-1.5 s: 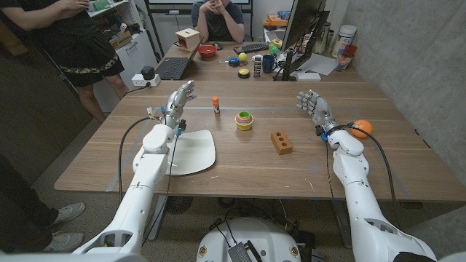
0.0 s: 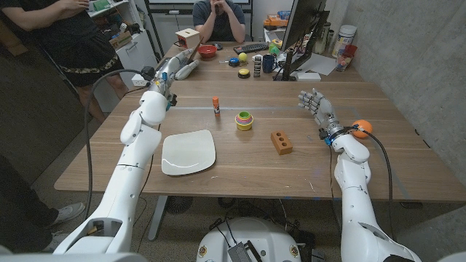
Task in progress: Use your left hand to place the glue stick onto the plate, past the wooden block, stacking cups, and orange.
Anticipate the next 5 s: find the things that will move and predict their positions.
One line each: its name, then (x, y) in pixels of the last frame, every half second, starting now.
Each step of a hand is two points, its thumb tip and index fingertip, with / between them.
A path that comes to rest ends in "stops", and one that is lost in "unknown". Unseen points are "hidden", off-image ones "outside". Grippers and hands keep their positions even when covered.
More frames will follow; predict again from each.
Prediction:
left robot hand: (198, 62)/(193, 49) (205, 57)/(199, 44) (214, 58)/(212, 41) (220, 65)/(219, 46) (226, 72)/(225, 51) (230, 80)/(230, 58) (231, 89)/(232, 67) (231, 98)/(233, 77) (228, 105)/(231, 85) (224, 110)/(226, 93) (222, 114)/(220, 100)
right robot hand: (314, 89)/(301, 92) (315, 88)/(302, 90) (317, 89)/(302, 91) (318, 88)/(303, 90) (319, 87)/(304, 89) (319, 87)/(304, 89) (319, 87)/(304, 88) (320, 87)/(304, 88) (320, 86)/(305, 88) stops

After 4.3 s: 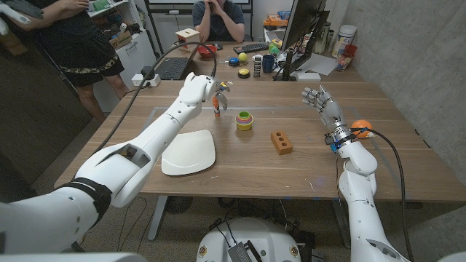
orange glue stick: (216, 106) (216, 106) (216, 106) (217, 106) (217, 106) (216, 105) (216, 104) (215, 102) (215, 98) (215, 97) (217, 102)
left robot hand: (225, 109)/(229, 90) (223, 112)/(222, 97) (221, 114)/(218, 103) (220, 115)/(215, 106) (219, 114)/(214, 106) (218, 111)/(213, 104) (217, 109)/(212, 103) (216, 107)/(212, 101) (215, 104)/(211, 98) (215, 102)/(212, 96) (218, 108)/(214, 101)

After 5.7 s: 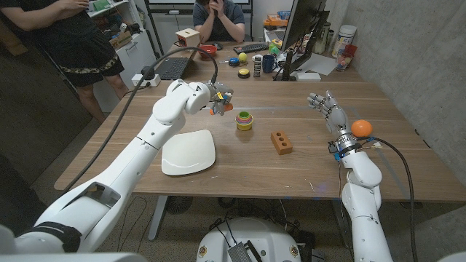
orange glue stick: (221, 109) (221, 117) (221, 125) (215, 134) (208, 140) (201, 144) (192, 146) (187, 146) (185, 148) stops
left robot hand: (221, 115)/(218, 108) (221, 123)/(218, 116) (221, 131)/(218, 124) (215, 141)/(213, 132) (208, 148)/(208, 139) (200, 151)/(200, 142) (192, 152)/(192, 143) (188, 152)/(187, 144) (186, 153)/(185, 145) stops
right robot hand: (328, 91)/(311, 94) (327, 94)/(311, 96) (327, 97)/(310, 98) (323, 100)/(307, 101) (321, 101)/(304, 103) stops

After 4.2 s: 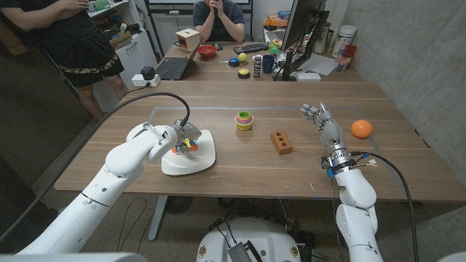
left robot hand: (186, 154)/(185, 146) (186, 156)/(185, 147) (186, 156)/(185, 147) (185, 158)/(187, 147) (185, 159)/(189, 146) (184, 158)/(189, 145) (183, 154)/(189, 141) (184, 148)/(189, 136) (185, 143)/(189, 130) (187, 138)/(191, 124) (191, 134)/(194, 118)

